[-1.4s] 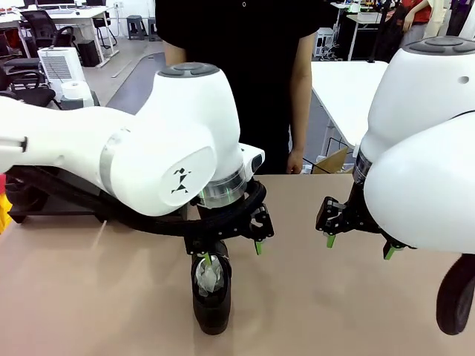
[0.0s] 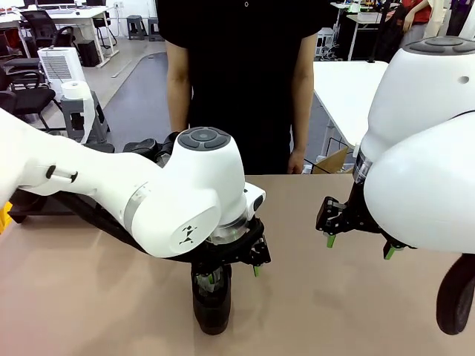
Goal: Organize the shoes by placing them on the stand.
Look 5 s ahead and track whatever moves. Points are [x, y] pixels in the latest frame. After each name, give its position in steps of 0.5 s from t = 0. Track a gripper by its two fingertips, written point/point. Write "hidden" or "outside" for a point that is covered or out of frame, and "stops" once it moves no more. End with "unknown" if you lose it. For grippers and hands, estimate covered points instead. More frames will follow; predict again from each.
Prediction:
black leather shoe: [212, 282] [213, 282] [214, 281] [213, 281] [186, 269] [142, 268] [126, 243] [72, 181] [57, 153] [59, 158] [60, 158]
robot's left gripper: [257, 272]/[217, 278] [258, 277]/[228, 278] [242, 280]/[233, 280] [236, 282]/[234, 282] [213, 270]/[211, 270] [166, 267]/[163, 266] [152, 250]/[150, 250] [91, 191]/[89, 191] [70, 160]/[68, 160] [75, 167]/[73, 167] [70, 162]/[69, 162]

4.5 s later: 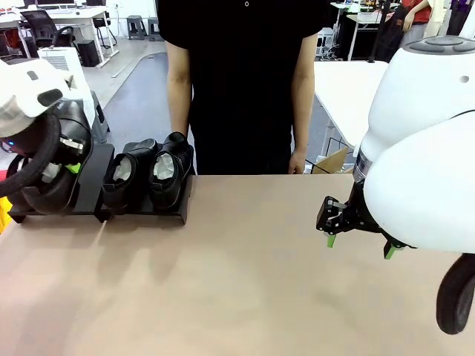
black leather shoe: [59, 158] [60, 158] [72, 155] [76, 163] [76, 168] [77, 173] stops
robot's left gripper: [75, 167]/[73, 167] [70, 162]/[69, 162] [86, 159]/[84, 159] [90, 169]/[89, 169] [91, 171]/[90, 171] [92, 173]/[87, 173] [95, 168]/[74, 166] [88, 158]/[52, 154] stops

